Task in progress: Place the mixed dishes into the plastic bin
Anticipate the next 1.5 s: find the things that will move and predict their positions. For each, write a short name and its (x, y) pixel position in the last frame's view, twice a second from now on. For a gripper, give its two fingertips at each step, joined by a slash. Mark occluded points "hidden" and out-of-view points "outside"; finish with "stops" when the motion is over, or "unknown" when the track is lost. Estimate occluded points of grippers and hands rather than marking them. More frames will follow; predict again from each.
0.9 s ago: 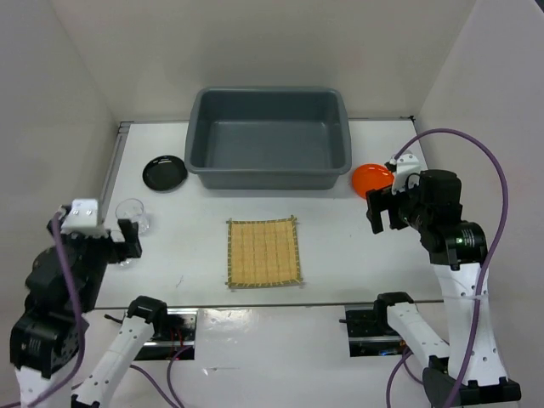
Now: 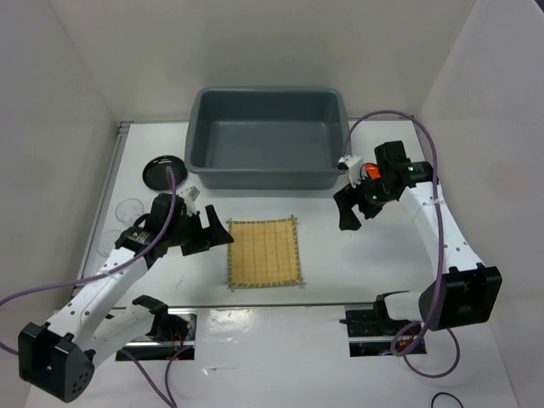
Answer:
robot's left gripper: (210, 248)/(233, 240) (220, 262)/(242, 253) (232, 256)/(252, 248) (241, 257)/(259, 250)
robot's right gripper: (340, 227)/(358, 211) (327, 241)/(337, 223) (308, 250)/(311, 239) (298, 253)/(298, 253)

